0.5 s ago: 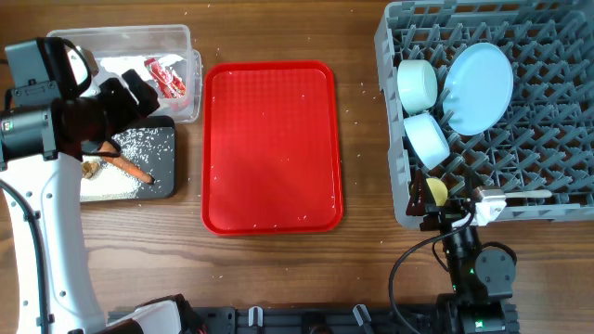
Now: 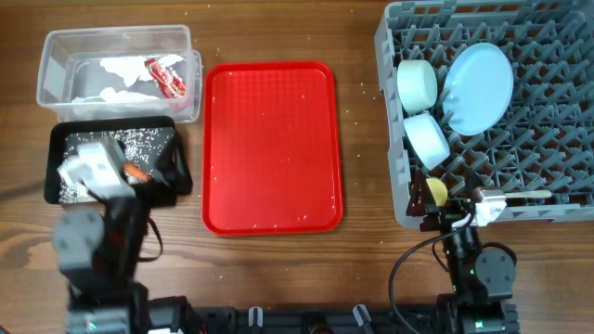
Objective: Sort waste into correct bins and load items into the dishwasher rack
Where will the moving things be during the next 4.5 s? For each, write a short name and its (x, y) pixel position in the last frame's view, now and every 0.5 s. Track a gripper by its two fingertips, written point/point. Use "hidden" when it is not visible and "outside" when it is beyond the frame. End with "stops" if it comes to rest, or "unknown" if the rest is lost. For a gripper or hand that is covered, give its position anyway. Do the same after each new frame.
robot's left gripper: (125, 142)/(177, 137) (147, 171)/(194, 169) (158, 179)/(202, 176) stops

